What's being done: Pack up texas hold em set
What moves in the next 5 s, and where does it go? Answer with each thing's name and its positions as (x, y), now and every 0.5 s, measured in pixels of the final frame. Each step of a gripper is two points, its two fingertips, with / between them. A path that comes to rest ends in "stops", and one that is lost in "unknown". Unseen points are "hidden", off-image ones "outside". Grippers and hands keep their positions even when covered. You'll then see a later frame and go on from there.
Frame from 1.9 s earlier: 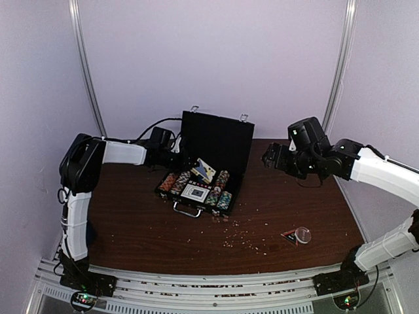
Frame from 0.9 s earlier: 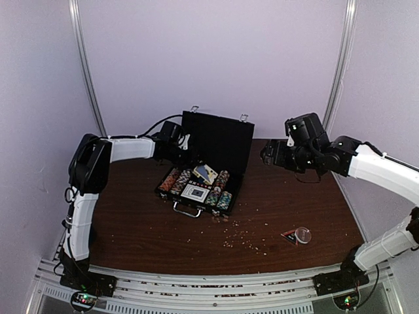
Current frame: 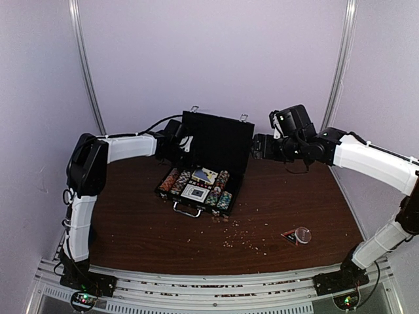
clear round dealer button: (302, 235) (302, 235) (302, 235) (302, 235) (302, 235) (302, 235) (302, 235) (302, 235) (302, 235) (302, 224) (286, 210)
left gripper: (199, 163)/(195, 167) (202, 173)/(198, 174) (188, 156)/(184, 158) (174, 139)/(170, 142) (156, 143)/(152, 147) (142, 152)/(138, 156) (143, 154)/(139, 158) (143, 153)/(139, 157) (142, 154)/(138, 158) (142, 154)/(138, 158) (143, 158)/(139, 162)
right gripper: (251, 147)/(253, 154) (251, 146)/(255, 154) (267, 162)/(268, 170) (282, 179)/(281, 187) (288, 205)/(295, 213) (292, 231)/(309, 240) (294, 233)/(310, 240) (295, 234)/(309, 239) (296, 233)/(309, 238) (295, 223)/(308, 228) (279, 208)/(293, 213)

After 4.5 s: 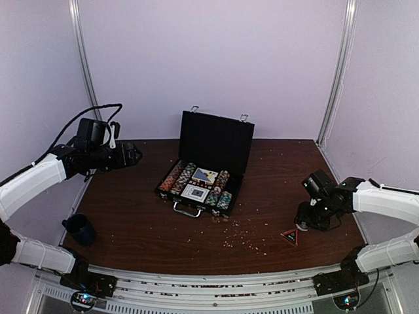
clear round dealer button: (302, 224) (285, 209) (229, 195) (200, 190) (195, 192) stops
left gripper: (142, 154)/(138, 158) (143, 158)/(139, 162) (145, 160)/(141, 164) (141, 162)/(137, 166) (140, 162)/(136, 166) (140, 163)/(136, 167) (140, 163)/(136, 167) (140, 162)/(136, 166) (139, 162)/(135, 166) (138, 167)/(134, 171) (138, 168)/(134, 172)
right gripper: (295, 222)/(308, 227) (278, 207)/(291, 212) (222, 193)/(236, 198) (194, 188)/(207, 193) (188, 192)/(202, 196) (188, 193)/(203, 196) (187, 192)/(203, 195) (185, 188)/(203, 192) (205, 193)/(223, 197) (252, 216)/(270, 221) (275, 230)/(292, 237)

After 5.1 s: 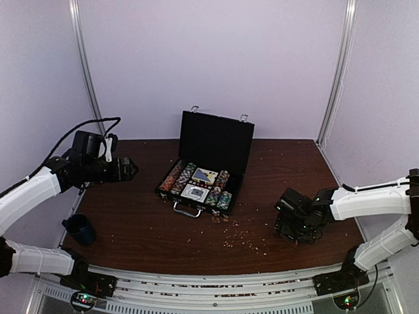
red and black triangular marker: (291, 236) (291, 236) (291, 236) (291, 236) (291, 236) (290, 237) (285, 235) hidden hidden hidden (204, 171)
right gripper: (278, 232)/(295, 240) (279, 233)/(296, 241) (279, 234)/(295, 241) (279, 234)/(295, 241) (279, 234)/(294, 241) (281, 235)/(294, 241) (278, 232)/(289, 237) (246, 209)/(257, 214) (210, 183)/(220, 186) (197, 175)/(207, 178) (197, 171)/(208, 174)

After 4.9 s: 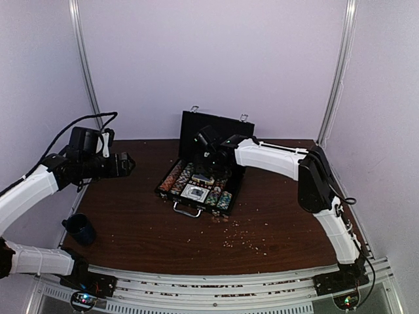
black poker case: (206, 165) (206, 165) (206, 165) (206, 165) (206, 165) (206, 165) (206, 165) (206, 165) (206, 165) (204, 165) (198, 184)
left gripper: (136, 164)/(132, 167) (134, 162)/(130, 166) (134, 162)/(130, 166) (134, 162)/(130, 166) (133, 162)/(129, 166) (129, 160)/(126, 164) (128, 158)/(126, 162) (128, 155)/(126, 158) (136, 151)/(134, 155) (137, 153)/(135, 156) (140, 157)/(138, 160)
right gripper: (197, 170)/(208, 173) (196, 174)/(208, 177) (195, 174)/(208, 177) (194, 173)/(209, 177) (196, 169)/(211, 173) (231, 142)/(235, 150) (252, 139)/(255, 146) (244, 131)/(247, 137) (237, 127)/(241, 132) (236, 129)/(239, 133) (230, 173)/(232, 176)

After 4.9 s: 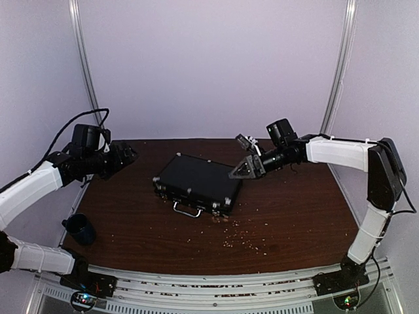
left gripper: (138, 154)/(136, 158) (155, 174)/(153, 177) (155, 184)/(153, 187) (158, 188)/(156, 190) (161, 191)/(159, 194) (157, 198)/(155, 201) (159, 196)/(157, 198) (162, 195)/(160, 198) (163, 195)/(161, 198) (164, 193)/(162, 196) (156, 181)/(155, 184)
right gripper: (229, 174)/(231, 177) (236, 166)/(238, 170) (205, 184)/(209, 187) (203, 179)/(207, 183) (200, 175)/(205, 178) (191, 175)/(196, 179) (182, 183)/(189, 187) (178, 187)/(185, 191) stops

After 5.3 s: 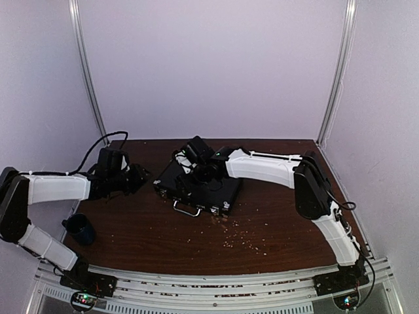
black poker case: (198, 184) (198, 184) (212, 178) (220, 174) stops
left gripper: (151, 173)/(149, 176) (167, 178)/(165, 181) (181, 165)/(179, 168) (187, 158)/(185, 161) (192, 169)/(190, 173) (208, 187)/(206, 190) (213, 195)/(211, 198) (211, 202)/(208, 205) (210, 203)/(208, 206) (211, 201)/(208, 203) (213, 198)/(210, 201)
right gripper: (178, 186)/(185, 190) (225, 166)/(229, 170) (232, 168)/(237, 172) (237, 170)/(241, 174) (235, 177)/(239, 181) (231, 187)/(236, 190) (231, 187)/(236, 190) (231, 187)/(236, 190) (230, 185)/(235, 188) (232, 177)/(238, 180) (239, 164)/(244, 167)

